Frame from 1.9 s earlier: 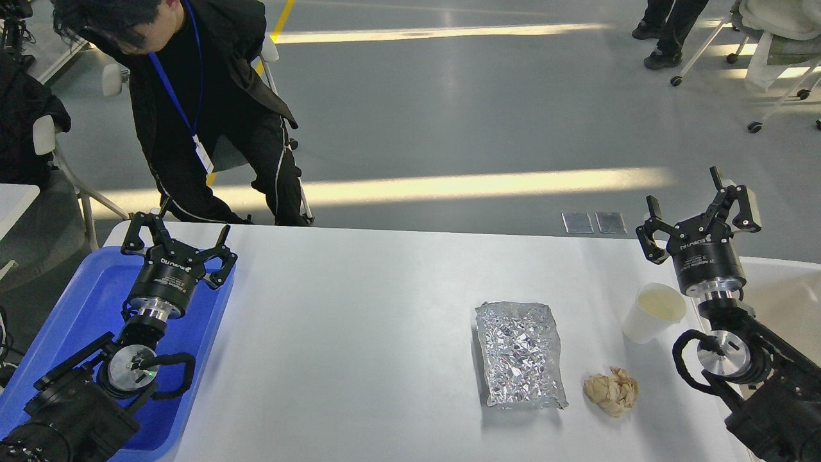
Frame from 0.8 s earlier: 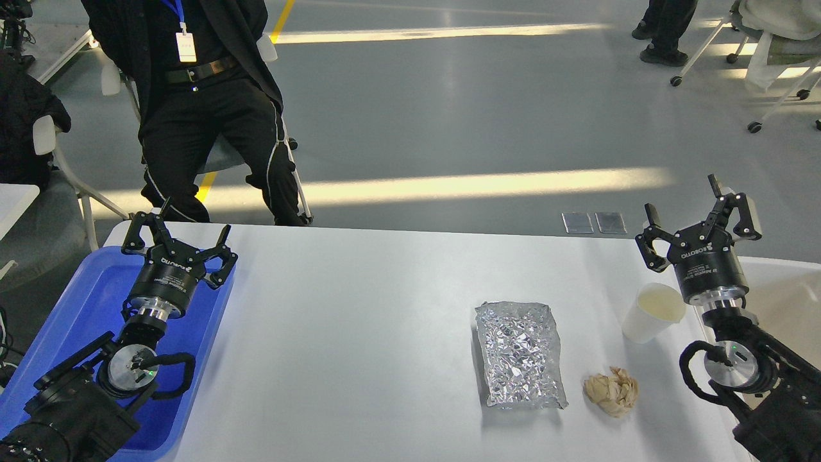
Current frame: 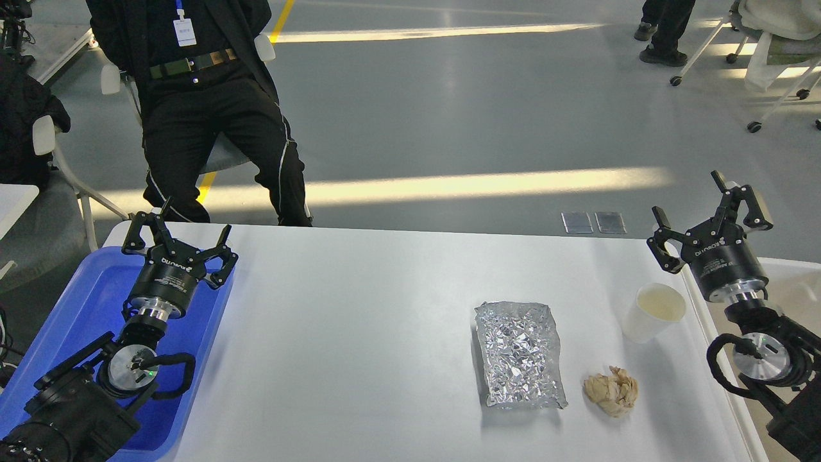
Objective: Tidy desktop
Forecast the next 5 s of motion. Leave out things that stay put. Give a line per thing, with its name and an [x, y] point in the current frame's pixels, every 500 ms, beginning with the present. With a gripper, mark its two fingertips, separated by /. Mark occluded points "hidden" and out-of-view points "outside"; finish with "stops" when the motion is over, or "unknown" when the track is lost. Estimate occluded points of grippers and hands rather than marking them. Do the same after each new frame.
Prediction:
white paper cup: [653, 313] [653, 313] [653, 313] [653, 313] [653, 312] [653, 311] [652, 309] [653, 299] [695, 258] [750, 218] [799, 203]
robot's right gripper: [724, 172]/[669, 202] [692, 169]/[669, 213] [648, 230]/[674, 253] [646, 271]/[687, 279] [648, 288]/[692, 290] [662, 288]/[665, 288] [664, 287]/[664, 287] [669, 278]/[669, 278] [706, 238]/[706, 238] [773, 190]/[773, 190] outside

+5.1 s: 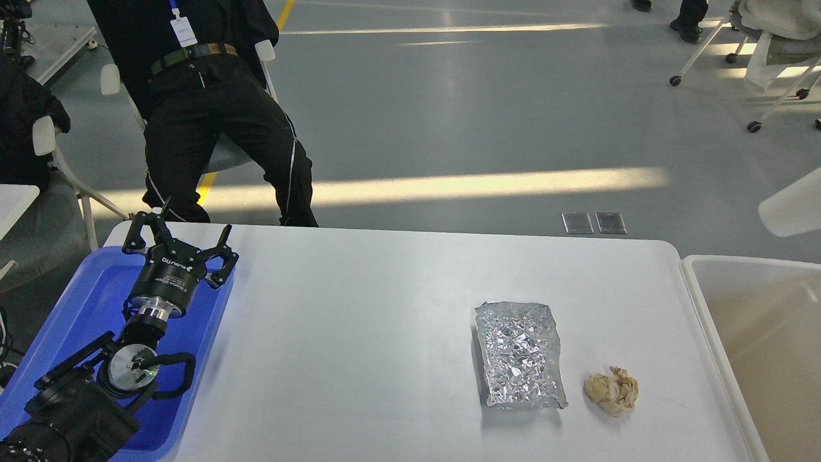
white paper cup: [809, 200] hidden hidden [820, 317] [820, 326] hidden hidden hidden hidden hidden hidden
robot's right gripper: outside outside outside outside outside outside outside outside outside outside/[789, 281] [688, 221]/[649, 254]

